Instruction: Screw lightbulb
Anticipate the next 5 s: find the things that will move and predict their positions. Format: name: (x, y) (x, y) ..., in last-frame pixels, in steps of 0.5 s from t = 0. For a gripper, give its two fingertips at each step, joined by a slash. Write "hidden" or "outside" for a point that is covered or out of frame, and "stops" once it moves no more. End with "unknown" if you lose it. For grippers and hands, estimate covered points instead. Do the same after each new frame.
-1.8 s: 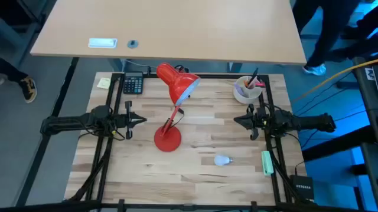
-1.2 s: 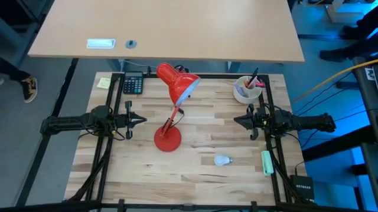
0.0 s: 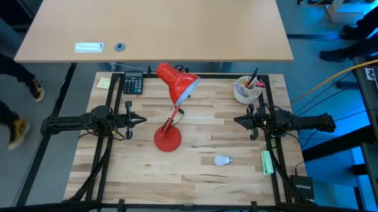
robot's left gripper: (147, 120)/(147, 121) (147, 121)/(147, 122) (145, 119)/(144, 119) (144, 118)/(144, 118) (165, 154)/(165, 154) (202, 166)/(202, 166) (219, 161)/(220, 167) (224, 153)/(225, 164) (227, 152)/(228, 163) (225, 146)/(228, 157) (224, 147)/(227, 157)

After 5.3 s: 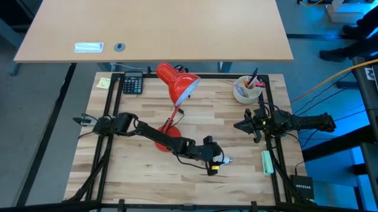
white light bulb: (222, 160) (222, 160) (223, 162) (223, 163) (223, 165) (223, 165) (224, 164) (223, 163) (221, 162) (219, 161) (215, 148)
robot's left gripper: (222, 151)/(224, 161) (222, 154)/(223, 164) (223, 155)/(224, 165) (222, 157)/(223, 167) (222, 156)/(223, 171) (220, 157)/(222, 172) (222, 155)/(223, 170) (222, 156)/(223, 166) (224, 156)/(225, 165) (218, 155)/(220, 167) (205, 142)/(212, 152)
robot's right gripper: (234, 127)/(234, 126) (234, 127)/(234, 126) (234, 127)/(234, 126) (234, 127)/(234, 126) (234, 127)/(234, 126) (234, 127)/(234, 126) (234, 127)/(234, 126) (234, 127)/(234, 126) (236, 125)/(236, 124) (248, 132)/(245, 128) (235, 137)/(232, 131)

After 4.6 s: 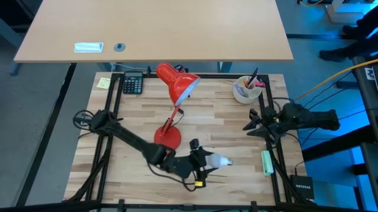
white light bulb: (219, 161) (214, 145) (204, 137) (196, 140) (203, 136) (204, 134) (205, 132) (205, 130) (203, 130) (205, 136) (207, 143)
robot's left gripper: (215, 154)/(218, 166) (207, 139)/(213, 148) (197, 139)/(200, 152) (187, 132)/(194, 140) (201, 130)/(205, 142) (203, 129)/(206, 140) (202, 126)/(206, 137) (203, 125)/(206, 137) (200, 123)/(205, 133) (193, 130)/(199, 144) (192, 135)/(198, 147)
robot's right gripper: (245, 135)/(242, 130) (234, 137)/(231, 131) (233, 136)/(230, 130) (228, 135)/(225, 129) (226, 140)/(222, 133) (217, 139)/(211, 128) (217, 132)/(212, 118) (213, 132)/(209, 122) (211, 130)/(209, 124) (213, 133)/(210, 127) (208, 144)/(207, 139)

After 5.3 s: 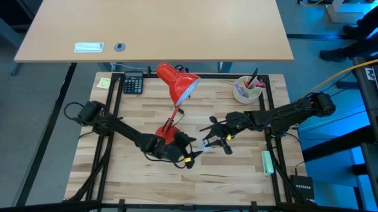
white light bulb: (206, 146) (204, 146) (202, 146) (202, 145) (203, 140) (206, 132) (207, 128) (207, 127) (206, 126) (206, 124) (205, 122)
robot's left gripper: (196, 139)/(202, 151) (202, 137)/(207, 148) (203, 138)/(207, 147) (204, 139)/(207, 145) (206, 133)/(208, 139) (208, 125)/(211, 131) (206, 120)/(208, 127) (207, 120)/(208, 128) (205, 116)/(207, 122) stops
robot's right gripper: (205, 146)/(203, 141) (205, 146)/(203, 141) (203, 148)/(201, 144) (203, 148)/(200, 141) (223, 135)/(221, 125) (233, 131)/(230, 122) (237, 123)/(234, 113) (229, 124)/(228, 109) (230, 127)/(228, 110) (227, 131)/(226, 113) (211, 130)/(217, 114)

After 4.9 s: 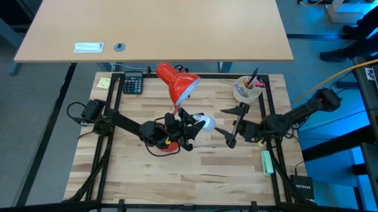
white light bulb: (206, 122) (205, 121) (204, 122) (204, 122) (206, 122) (209, 122) (211, 121) (212, 117) (226, 102) (220, 102) (220, 102)
robot's left gripper: (204, 115)/(205, 121) (203, 113)/(204, 120) (203, 114)/(203, 120) (203, 114)/(203, 120) (203, 114)/(203, 120) (203, 114)/(204, 121) (191, 115)/(195, 127) (154, 94)/(156, 106) (139, 61)/(144, 77) (137, 43)/(143, 61) (144, 49)/(151, 66)
robot's right gripper: (214, 129)/(220, 112) (205, 130)/(212, 113) (199, 128)/(207, 113) (200, 129)/(209, 115) (201, 128)/(208, 116) (203, 129)/(210, 118) (208, 128)/(216, 116) (208, 124)/(216, 112) (221, 109)/(230, 97) (216, 109)/(224, 97) (216, 110)/(224, 98)

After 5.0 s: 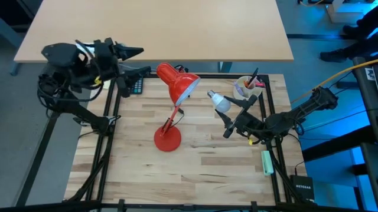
white light bulb: (220, 102) (220, 102) (220, 102) (221, 102) (220, 103) (218, 106) (216, 108) (212, 103) (204, 100) (196, 96) (193, 94)
robot's left gripper: (144, 49)/(151, 66) (142, 47)/(150, 70) (151, 53)/(159, 77) (166, 67)/(170, 86) (163, 63)/(163, 79) (171, 64)/(169, 79) (169, 66)/(168, 76) (174, 72)/(173, 82) (177, 74)/(175, 83) (177, 77)/(175, 85) (182, 81)/(179, 89)
robot's right gripper: (216, 110)/(224, 98) (216, 110)/(224, 98) (216, 110)/(224, 98) (217, 109)/(225, 98) (216, 109)/(224, 98) (215, 111)/(223, 99) (212, 117)/(219, 104) (207, 113)/(212, 98) (192, 106)/(198, 92) (189, 99)/(196, 86) (187, 100)/(194, 86)

